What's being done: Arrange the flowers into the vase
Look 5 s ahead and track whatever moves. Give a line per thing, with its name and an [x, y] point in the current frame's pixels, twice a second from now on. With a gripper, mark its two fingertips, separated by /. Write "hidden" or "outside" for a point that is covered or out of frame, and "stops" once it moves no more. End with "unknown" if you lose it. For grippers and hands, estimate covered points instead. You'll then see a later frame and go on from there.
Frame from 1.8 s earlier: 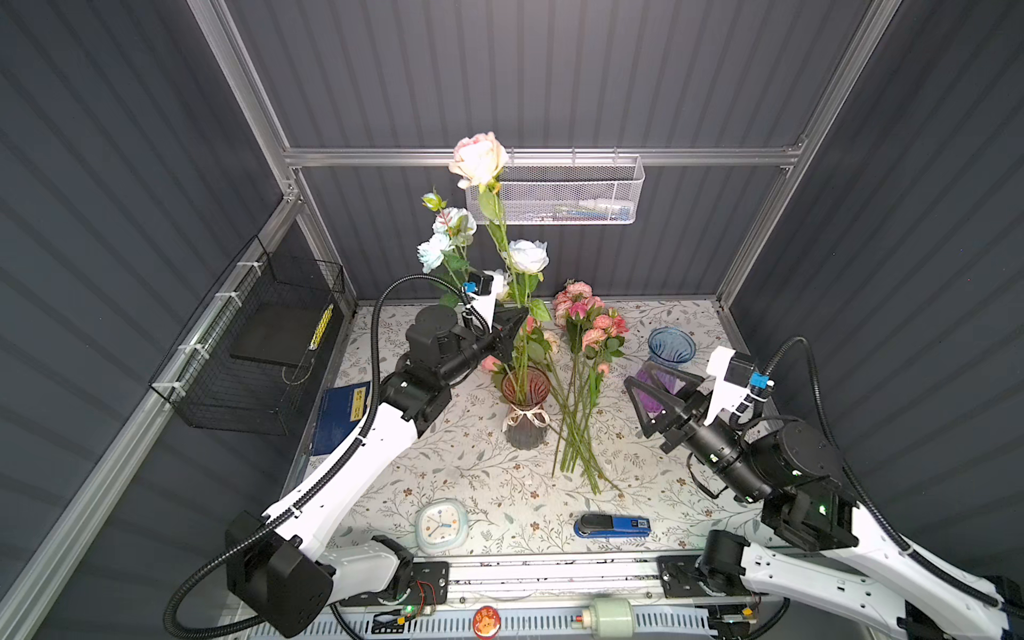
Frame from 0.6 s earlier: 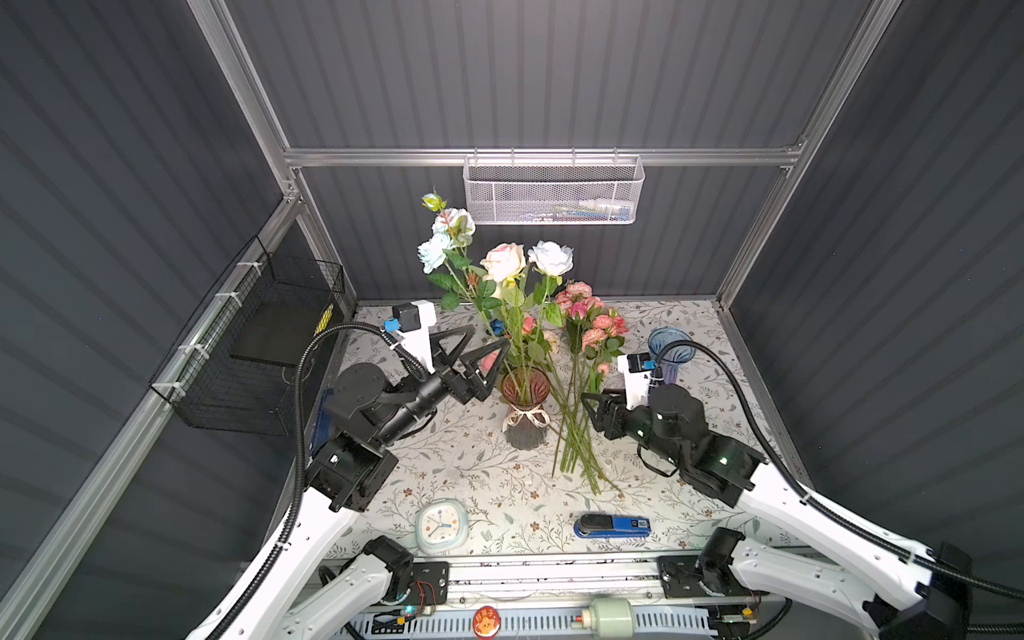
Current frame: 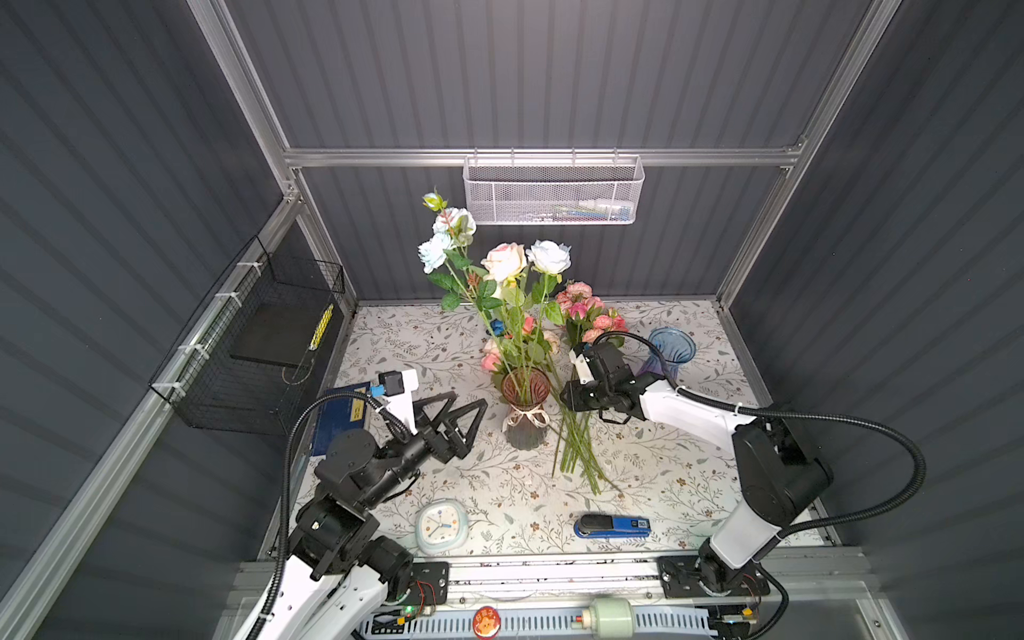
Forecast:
blue rose: [546, 390] [546, 390] [546, 390] [556, 387] [568, 381] [576, 378] [576, 378] [576, 378] [576, 378] [579, 373] [608, 356]
right gripper: [562, 397]/[570, 387] [559, 397]/[565, 385] [559, 396]/[563, 386] [564, 392]/[568, 386] [569, 388]/[572, 382] [569, 382]/[572, 375] [565, 374]/[568, 366] [560, 366]/[563, 357] [560, 371]/[565, 365] [568, 363]/[571, 358] [602, 361]/[607, 356]

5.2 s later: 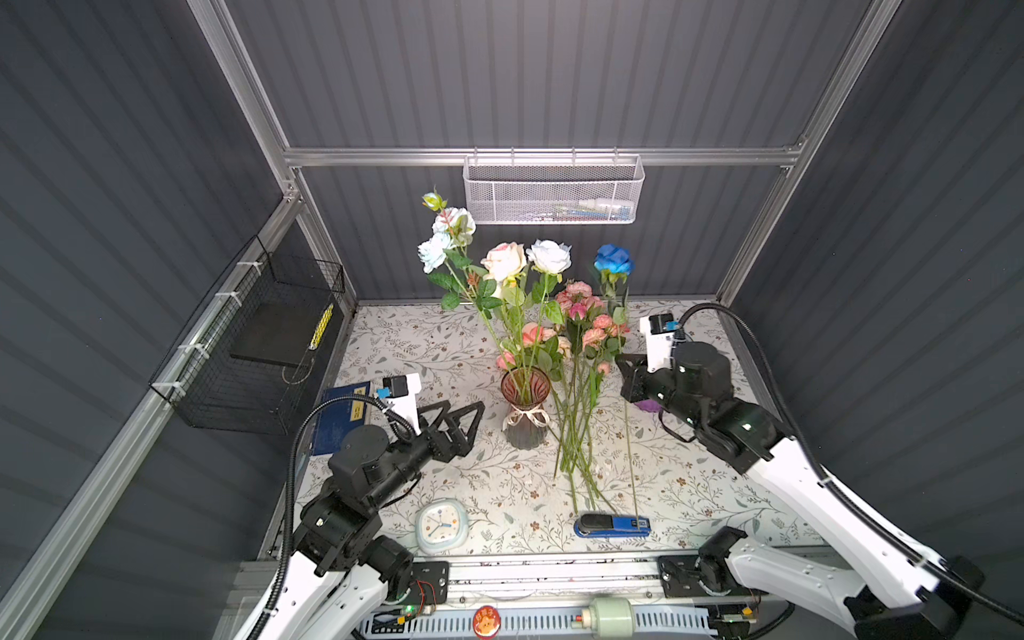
blue rose: [619, 349] [602, 256] [534, 205] [538, 266] [542, 328] [564, 322] [545, 317] [511, 311] [524, 309] stops
right gripper: [616, 360]/[621, 355] [589, 288]/[595, 283] [520, 245]/[526, 240] [526, 296]/[542, 285] [531, 347]/[557, 330] [543, 385]/[567, 376] [562, 421]/[582, 414] [577, 443]/[592, 435] [562, 422]/[572, 413] [555, 416]/[564, 406] [557, 413]/[562, 406]

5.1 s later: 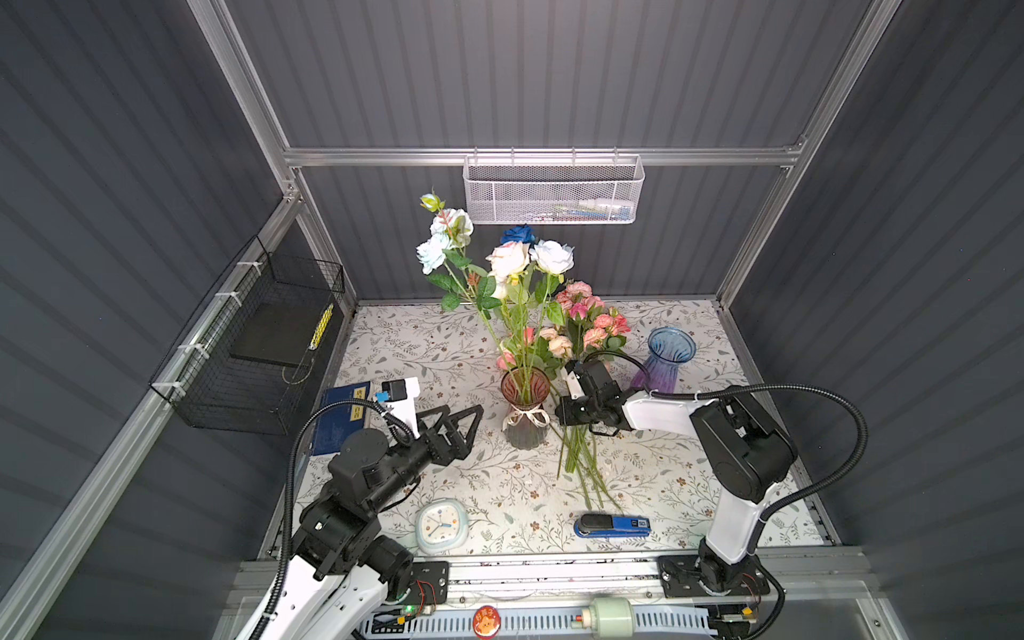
coral rose: [562, 405] [571, 381] [608, 328] [635, 264] [530, 219] [491, 247] [482, 310] [478, 330] stops
right gripper: [557, 413]/[562, 406] [568, 392]/[573, 387] [605, 354]/[610, 349] [622, 330]/[627, 325] [536, 293]/[542, 289] [503, 299]/[509, 295] [505, 345]/[517, 338] [544, 369]/[570, 351] [576, 408]/[599, 397] [574, 418]/[587, 408] [564, 385]/[572, 375]

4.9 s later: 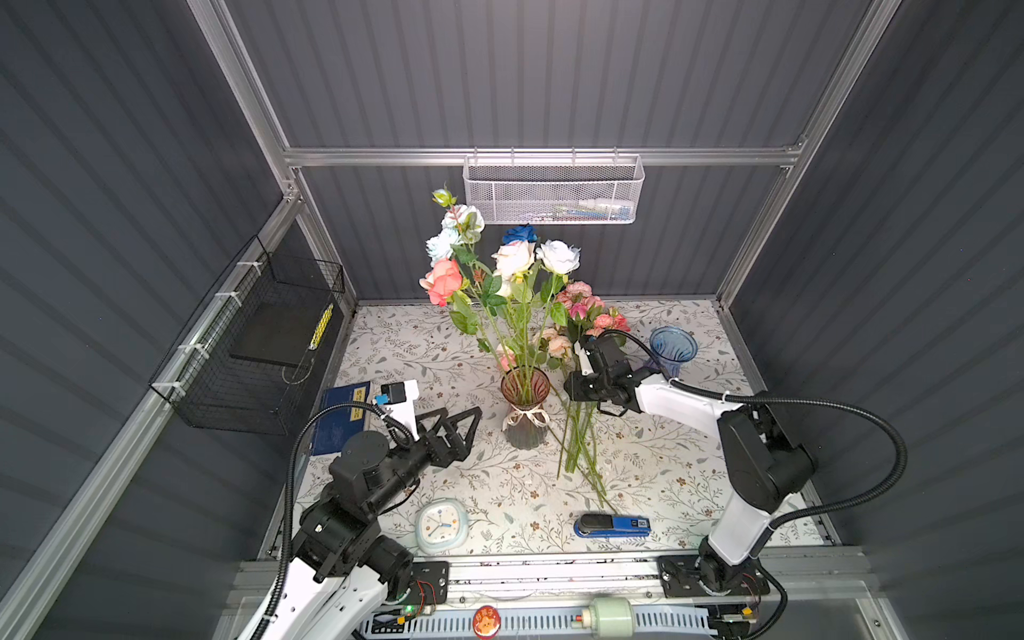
cream flower spray with two blooms and a bud: [571, 403] [571, 403] [573, 399] [580, 376] [613, 333] [659, 301] [621, 232] [548, 250] [529, 310] stops
right gripper: [565, 387]/[574, 378] [558, 376]/[565, 366] [561, 380]/[566, 373] [573, 363]/[578, 358] [606, 336]/[611, 331] [643, 322]/[650, 317] [587, 267]/[594, 262] [533, 272]/[540, 268] [533, 312]/[545, 306] [566, 351]/[589, 338] [573, 388]/[590, 384]

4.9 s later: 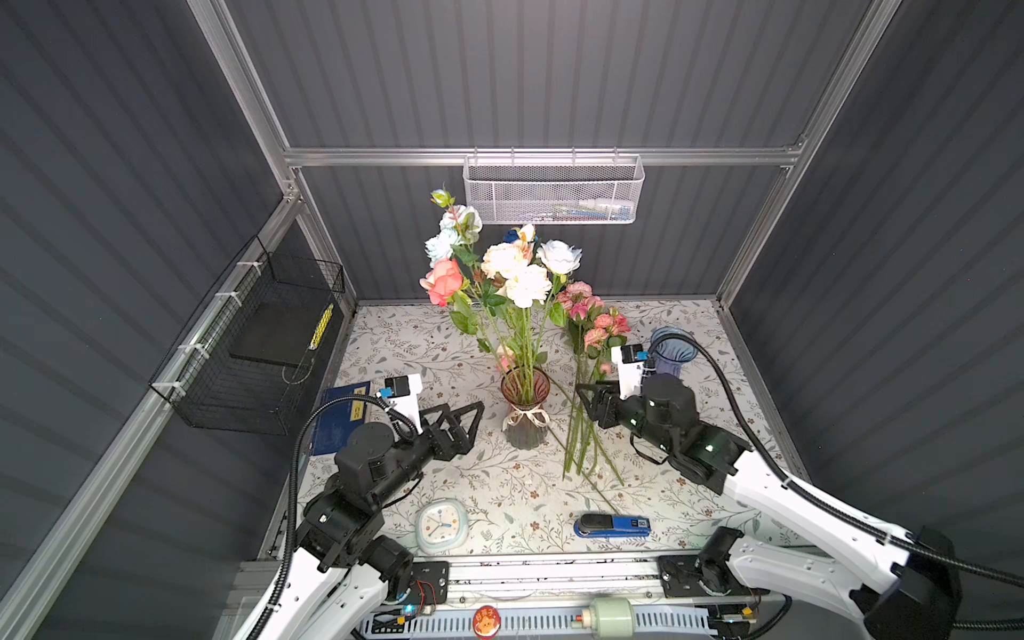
cream rose: [563, 400] [563, 400] [563, 400] [563, 400] [566, 396] [584, 379] [609, 360] [585, 339] [528, 318] [471, 297] [472, 270]
left gripper: [448, 405]/[483, 405] [447, 406]/[482, 405] [445, 407]/[481, 407] [445, 408]/[480, 408] [446, 408]/[480, 407] [460, 404]/[492, 407] [492, 396]/[516, 408] [508, 386]/[525, 399] [511, 374]/[523, 383] [514, 362]/[520, 368] [516, 318]/[520, 323]
right gripper: [576, 387]/[595, 384] [560, 393]/[570, 384] [553, 390]/[559, 381] [554, 385]/[559, 377] [563, 377]/[568, 372] [588, 375]/[593, 370] [610, 376]/[615, 371] [607, 376]/[614, 369] [585, 377]/[598, 366] [564, 377]/[582, 362] [621, 380]/[641, 367]

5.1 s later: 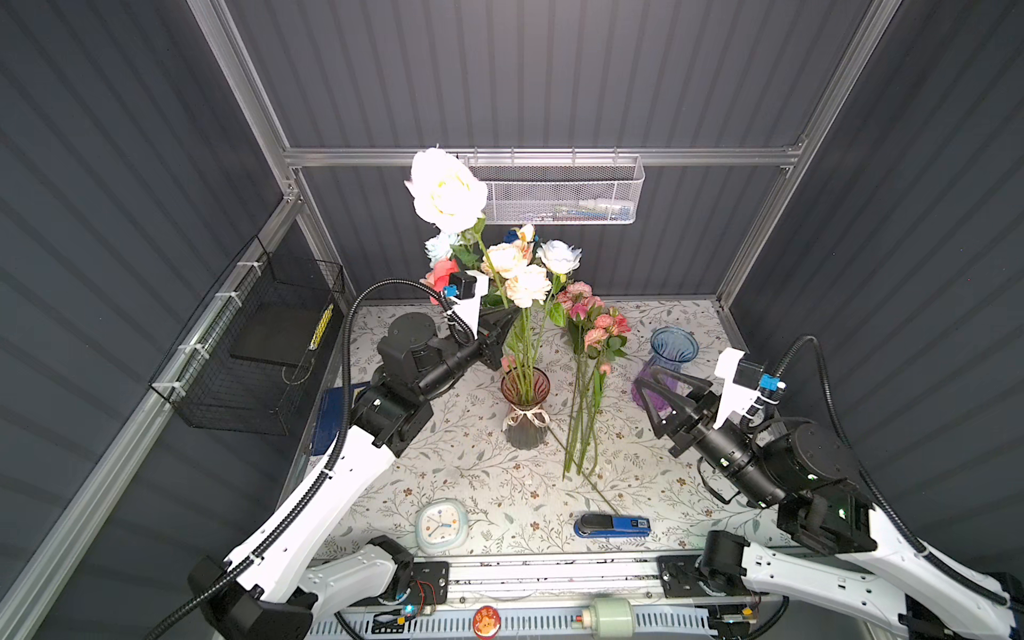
cream rose: [475, 264] [510, 285] [577, 348] [592, 363] stops
left gripper: [517, 307]/[520, 312] [530, 312]/[534, 317] [496, 309]/[524, 313] [467, 313]/[506, 323] [463, 357]/[493, 367] [460, 399]/[489, 401] [456, 407]/[485, 407] [459, 412]/[483, 411] [462, 416]/[486, 416] stops
right gripper: [637, 381]/[656, 368] [648, 384]/[667, 370] [631, 394]/[656, 378] [607, 409]/[635, 395] [589, 412]/[615, 399] [578, 379]/[599, 372] [573, 393]/[597, 382] [579, 439]/[601, 419] [575, 448]/[592, 439] [572, 458]/[584, 447] [569, 458]/[579, 448]

